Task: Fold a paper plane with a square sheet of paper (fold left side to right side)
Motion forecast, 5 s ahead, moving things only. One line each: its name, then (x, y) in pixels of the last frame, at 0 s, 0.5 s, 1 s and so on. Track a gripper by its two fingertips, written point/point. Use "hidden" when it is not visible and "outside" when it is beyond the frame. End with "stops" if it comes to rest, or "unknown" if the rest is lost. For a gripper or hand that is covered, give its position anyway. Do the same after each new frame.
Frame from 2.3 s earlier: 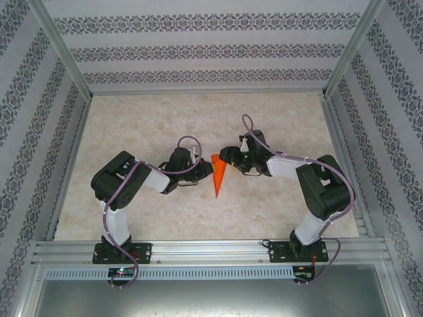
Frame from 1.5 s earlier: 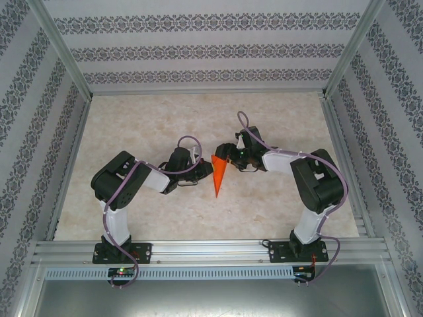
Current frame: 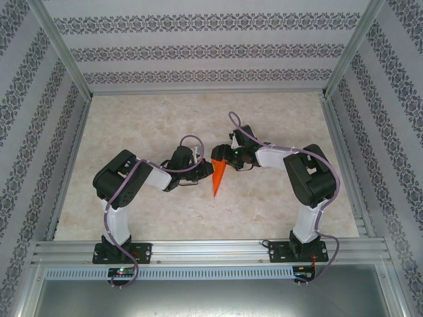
robot's right gripper: (213, 157)/(225, 163) (213, 157)/(225, 162) (218, 146)/(229, 151) (222, 157)/(233, 163) (220, 156)/(230, 162) (219, 156)/(230, 162) (219, 156)/(230, 162) (219, 156)/(230, 162) (219, 156)/(230, 162) (219, 153)/(231, 159) (225, 151)/(227, 152)

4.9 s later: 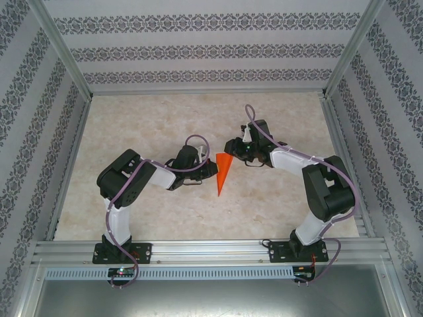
robot's left gripper: (218, 170)/(219, 170) (218, 170)/(219, 170) (218, 170)/(218, 170) (218, 170)/(218, 169) (215, 170)/(219, 169) (221, 174)/(222, 174) (226, 179)/(227, 179) (226, 181)/(227, 181) (224, 184)/(225, 183) (223, 185)/(224, 185) (222, 186)/(223, 186)
robot's right gripper: (225, 149)/(230, 152) (223, 159)/(223, 159) (223, 160)/(223, 160) stops

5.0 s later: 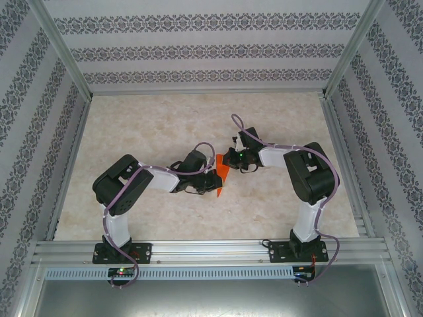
robot's right gripper: (224, 163)/(224, 163) (225, 158)/(225, 158) (219, 172)/(219, 172) (219, 171)/(219, 171) (225, 159)/(225, 159) (227, 154)/(227, 154) (237, 145)/(237, 145) (223, 163)/(223, 163) (221, 167)/(221, 167) stops

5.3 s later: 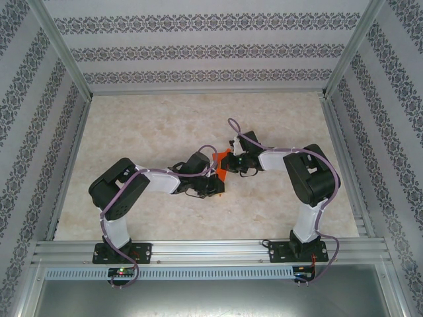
robot's left gripper: (224, 192)/(225, 191) (222, 193)/(223, 193) (222, 196)/(223, 195) (227, 183)/(227, 182) (225, 189)/(225, 189) (220, 196)/(221, 196) (224, 186)/(225, 186) stops
robot's right gripper: (222, 167)/(222, 167) (223, 167)/(223, 167) (223, 167)/(223, 167) (223, 167)/(223, 167) (223, 167)/(223, 167) (223, 167)/(223, 167) (224, 167)/(224, 167) (225, 162)/(225, 162) (222, 170)/(222, 170) (222, 168)/(222, 168) (229, 157)/(229, 157)

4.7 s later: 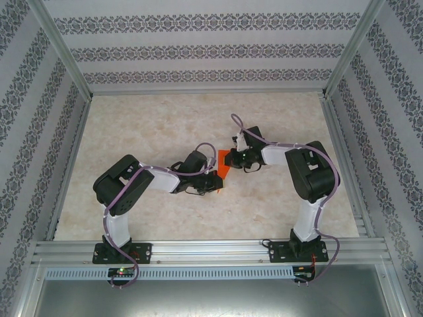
orange folded paper: (223, 164) (225, 162) (232, 153) (234, 151) (233, 151) (232, 151) (231, 151) (221, 168) (233, 170) stops
robot's left gripper: (223, 187)/(224, 187) (223, 186)/(224, 186) (223, 186)/(224, 186) (215, 182)/(217, 182) (187, 157)/(197, 156) (177, 162)/(188, 162) (173, 163)/(185, 163) (170, 163)/(182, 163) (169, 164)/(182, 164) (166, 162)/(181, 161) (166, 162)/(181, 161)
robot's right gripper: (225, 163)/(225, 163) (231, 154)/(231, 154) (241, 142)/(241, 142) (243, 140)/(245, 141) (235, 142)/(247, 146) (231, 149)/(242, 153) (237, 150)/(237, 150) (228, 167)/(229, 167) (244, 170)/(254, 171) (233, 178)/(245, 178) (232, 184)/(239, 183)

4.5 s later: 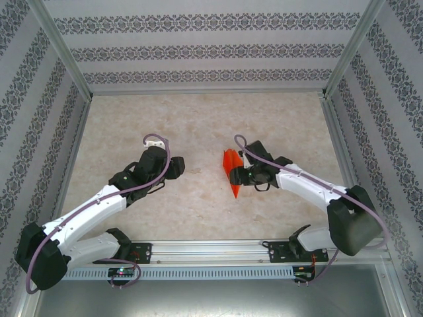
orange folded paper: (233, 170) (230, 169) (228, 167) (226, 154) (226, 137) stops
robot's left gripper: (166, 162)/(181, 161) (166, 162)/(181, 161) (166, 163)/(180, 162) (163, 163)/(183, 162) (162, 166)/(185, 168) (164, 160)/(187, 165) (159, 159)/(183, 163) (145, 155)/(169, 154) (116, 154)/(141, 149) (115, 154)/(139, 151) (124, 147)/(147, 147)
robot's right gripper: (233, 179)/(244, 178) (232, 184)/(239, 183) (232, 182)/(236, 182) (229, 156)/(229, 156) (227, 147)/(227, 147) (225, 150)/(227, 150) (224, 151)/(229, 151) (228, 144)/(240, 143) (271, 149)/(295, 152) (275, 149)/(298, 151) (274, 145)/(297, 146)

